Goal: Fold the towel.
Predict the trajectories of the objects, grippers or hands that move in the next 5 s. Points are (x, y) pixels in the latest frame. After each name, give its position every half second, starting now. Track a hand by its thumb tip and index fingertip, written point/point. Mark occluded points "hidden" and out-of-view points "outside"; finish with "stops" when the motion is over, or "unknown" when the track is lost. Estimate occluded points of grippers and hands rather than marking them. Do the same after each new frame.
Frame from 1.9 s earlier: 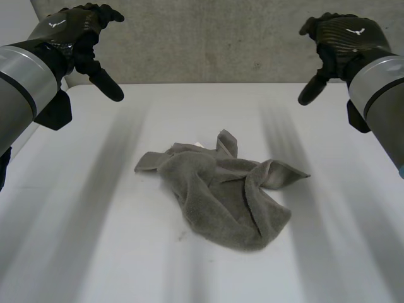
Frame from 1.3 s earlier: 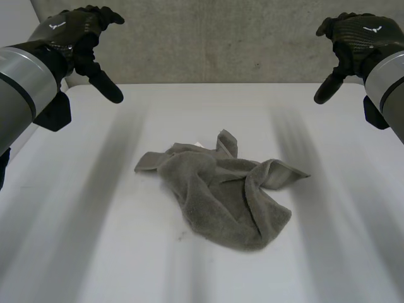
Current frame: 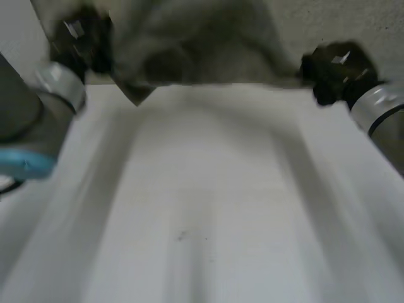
gray towel: (199, 41) (205, 165) (200, 119) (195, 72) (189, 25) (202, 96) (211, 153) (211, 154) (211, 155) (220, 152) (224, 152)
left hand: (106, 68)/(110, 28) (121, 187)/(137, 153) outside outside outside outside (129, 185)/(142, 161) (131, 196)/(145, 166) (134, 208)/(148, 170) (136, 206)/(148, 169) (129, 206)/(145, 170)
right hand: (322, 100)/(305, 76) (322, 200)/(289, 175) outside outside outside outside (295, 194)/(283, 158) (304, 180)/(295, 154) (313, 166)/(308, 150) (337, 164)/(330, 148) (355, 156)/(348, 141)

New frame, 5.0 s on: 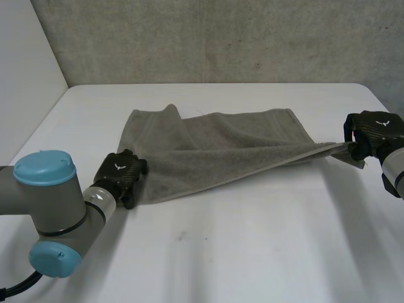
gray towel: (224, 152) (224, 152) (225, 151) (221, 151) (217, 162) (213, 165) (211, 164) (243, 169) (237, 165) (212, 174) (212, 176)
left hand: (129, 206)/(145, 170) (122, 207)/(136, 173) (116, 201)/(130, 171) (80, 176)/(93, 151) (69, 157)/(80, 137) (95, 154)/(104, 117) (93, 163)/(102, 109) (93, 173)/(103, 116) (95, 169)/(105, 110) (102, 168)/(113, 109) (108, 169)/(120, 109)
right hand: (355, 156)/(348, 141) (357, 156)/(349, 140) (357, 157)/(349, 141) (367, 165)/(352, 148) (352, 160)/(327, 139) (312, 139)/(287, 110) (326, 170)/(306, 135) (378, 161)/(362, 133) (216, 155)/(189, 125) (224, 191)/(190, 146) (256, 175)/(239, 143)

